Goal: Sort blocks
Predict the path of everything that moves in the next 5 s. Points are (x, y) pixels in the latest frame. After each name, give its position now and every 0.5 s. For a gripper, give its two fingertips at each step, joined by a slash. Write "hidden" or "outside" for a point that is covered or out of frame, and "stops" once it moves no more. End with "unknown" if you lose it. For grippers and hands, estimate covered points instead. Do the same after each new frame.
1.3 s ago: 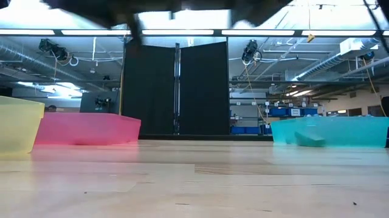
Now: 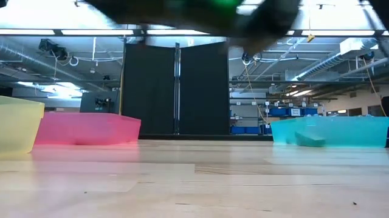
robot's left gripper: outside outside (113, 27)/(113, 26) (95, 33)/(95, 33) (88, 38)/(88, 38) (83, 40)/(82, 39) stops
robot's right gripper: outside (241, 19)/(241, 20) (298, 58)/(298, 58) (318, 52)/(318, 52) (328, 37)/(328, 37) (324, 41)/(322, 41) stops

